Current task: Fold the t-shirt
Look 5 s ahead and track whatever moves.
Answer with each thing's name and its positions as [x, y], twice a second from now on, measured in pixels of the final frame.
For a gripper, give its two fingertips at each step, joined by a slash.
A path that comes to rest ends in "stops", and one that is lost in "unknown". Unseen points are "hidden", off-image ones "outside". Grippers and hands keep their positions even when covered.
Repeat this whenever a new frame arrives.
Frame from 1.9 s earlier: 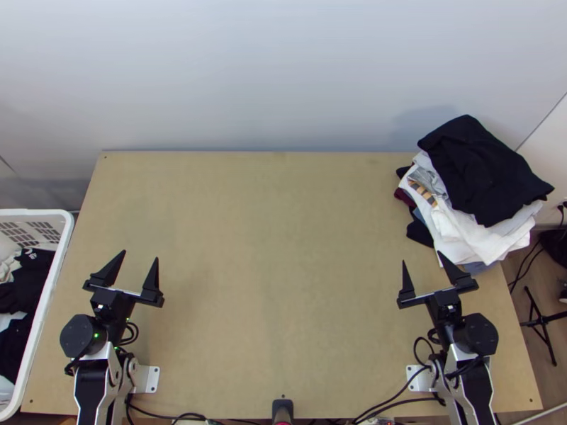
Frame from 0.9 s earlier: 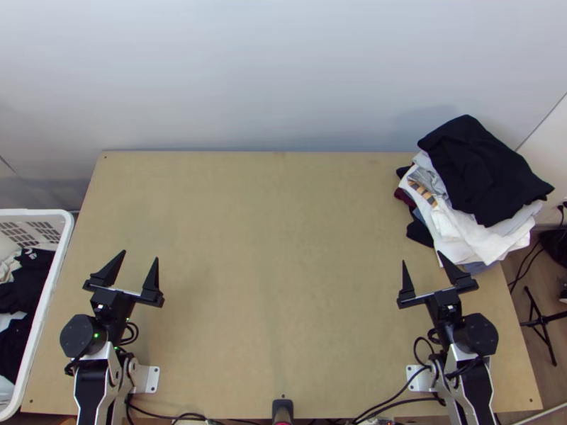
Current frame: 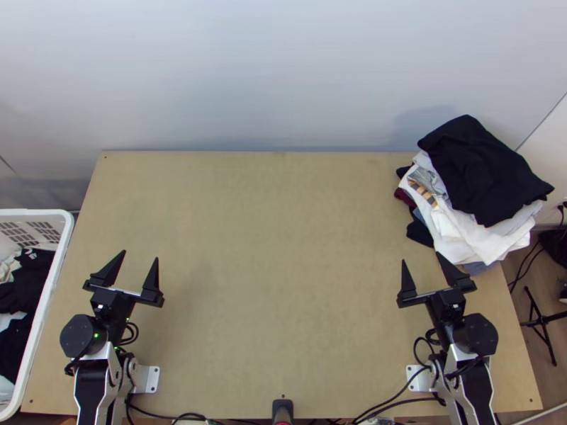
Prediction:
robot's left gripper: [132, 253]/[164, 262] [132, 253]/[164, 262] [134, 254]/[166, 262] [131, 252]/[163, 260] [66, 221]/[104, 220] outside/[22, 246] outside outside/[11, 294] [4, 321]/[31, 312] [13, 334]/[38, 327] [26, 335]/[32, 332]
robot's right gripper: [400, 260]/[436, 251] [400, 260]/[435, 252] [398, 260]/[433, 252] [401, 257]/[438, 248] [414, 242]/[452, 236] [432, 205]/[472, 206] [448, 178]/[490, 184] [467, 178]/[511, 189] [454, 183]/[498, 191] stops

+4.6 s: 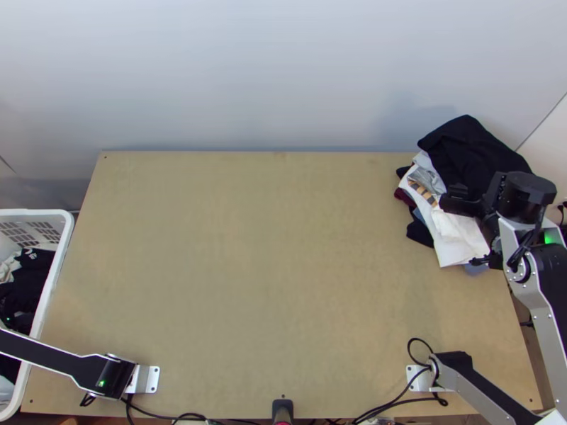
black t-shirt with blue chess print: [12, 341] [13, 332] [13, 322] [20, 283] [81, 242] [140, 243] [198, 255] [221, 260] stops
robot's left gripper: [14, 336]/[38, 328] [30, 333]/[31, 333] outside outside [51, 208]/[52, 208] [203, 227]/[203, 228] [273, 239]/[290, 263] [198, 222]/[220, 243] [117, 218]/[146, 231] [84, 233]/[119, 241] [94, 257]/[129, 264]
robot's right gripper: [452, 182]/[495, 189] [451, 182]/[494, 188] [451, 183]/[494, 188] [459, 189]/[502, 195] [467, 219]/[510, 228] [474, 247]/[516, 258] [478, 257]/[519, 270] [442, 254]/[480, 259] [364, 279]/[392, 261] [299, 290]/[321, 260] [253, 296]/[269, 263]

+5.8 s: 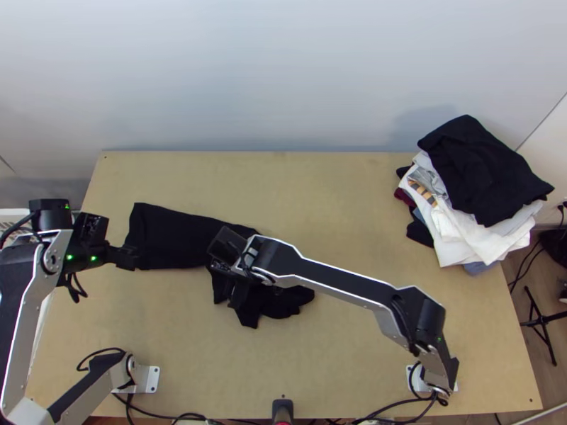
black t-shirt with blue chess print: [221, 260] [221, 260] [221, 260] [221, 260] [221, 260] [221, 259] [245, 251] [257, 249] [270, 247] [274, 246] [280, 240]
robot's left gripper: [109, 245]/[141, 253] [117, 239]/[147, 248] [125, 236]/[154, 247] [124, 236]/[152, 246] [120, 235]/[149, 245] [119, 239]/[147, 249] [130, 242]/[157, 254] [161, 239]/[183, 257] [195, 246]/[211, 269] [218, 251]/[224, 260] [208, 235]/[208, 235]
robot's right gripper: [228, 286]/[236, 263] [231, 256]/[231, 255] [249, 253]/[263, 229] [240, 272]/[254, 242] [238, 279]/[247, 258] [234, 262]/[235, 260] [278, 212]/[279, 210] [322, 200]/[323, 198] [319, 200]/[321, 199] [319, 200]/[320, 199] [320, 196]/[321, 194]

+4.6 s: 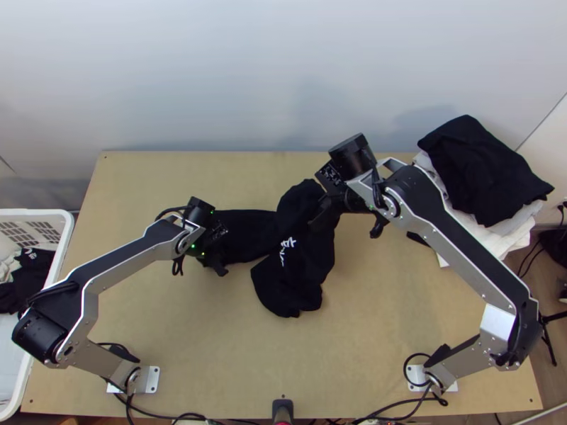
black t-shirt with blue chess print: [274, 246] [282, 239] [269, 238] [253, 245] [243, 249] [229, 246] [223, 246] [218, 245] [216, 245] [218, 242] [226, 235]
robot's left gripper: [221, 252]/[223, 255] [198, 225]/[198, 225] [137, 190]/[137, 190] [130, 191]/[131, 191] [122, 193]/[122, 193] [107, 193]/[107, 193] [100, 193]/[100, 193] [97, 195]/[98, 195] [94, 196]/[94, 196] [94, 197]/[94, 197] [76, 192]/[76, 192]
robot's right gripper: [319, 200]/[320, 198] [317, 189]/[319, 187] [331, 185]/[334, 182] [331, 252]/[351, 226] [321, 280]/[340, 250] [302, 277]/[319, 251] [272, 286]/[286, 259] [257, 292]/[269, 266] [259, 277]/[261, 274] [265, 242]/[265, 242] [318, 168]/[318, 168]

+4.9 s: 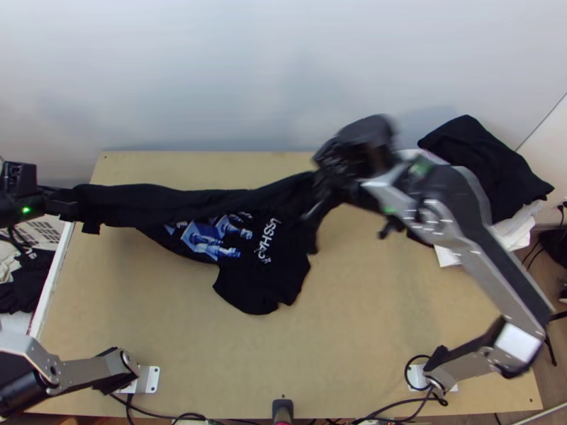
black t-shirt with blue chess print: [225, 234] [232, 240] [237, 247] [233, 248] [231, 244] [230, 246] [230, 246] [230, 246] [230, 246] [230, 245] [227, 235]
robot's left gripper: [78, 193]/[78, 193] [82, 202]/[82, 202] [129, 218]/[130, 218] [147, 219]/[147, 219] [130, 201]/[148, 206] [130, 197]/[152, 210] [143, 226]/[158, 248] [154, 222]/[168, 244] [162, 227]/[165, 232] [158, 222]/[158, 222] [125, 191]/[125, 191]
robot's right gripper: [309, 175]/[309, 175] [362, 161]/[362, 161] [349, 201]/[349, 201] [334, 206]/[334, 206] [327, 199]/[327, 199] [321, 205]/[321, 205] [320, 207]/[320, 207] [320, 207]/[320, 207] [320, 208]/[320, 207] [320, 208]/[320, 208] [322, 190]/[322, 189]

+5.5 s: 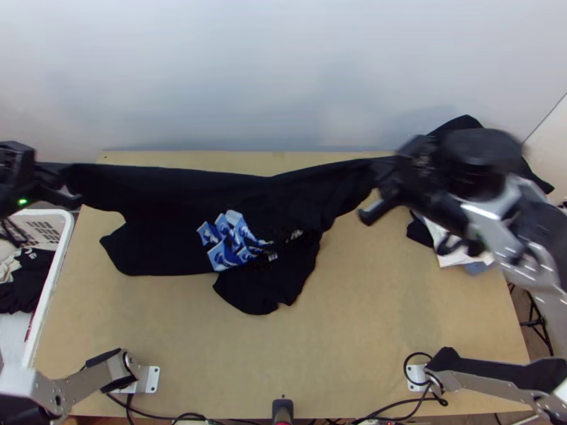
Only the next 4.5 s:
black t-shirt with blue chess print: [225, 223] [241, 207] [247, 215] [259, 205] [278, 195] [270, 227] [269, 257] [275, 252] [260, 225] [253, 212]
robot's left gripper: [77, 168]/[77, 168] [20, 139]/[20, 139] outside outside [10, 132]/[10, 132] [15, 143]/[15, 143] [41, 165]/[41, 165] [150, 173]/[150, 173] [141, 121]/[141, 121] [162, 140]/[162, 140]
robot's right gripper: [359, 160]/[360, 160] [443, 136]/[443, 136] [537, 112]/[537, 112] [552, 101]/[552, 101] outside outside [557, 192]/[557, 192] [418, 180]/[418, 180] [387, 129]/[388, 129] [357, 136]/[357, 136]

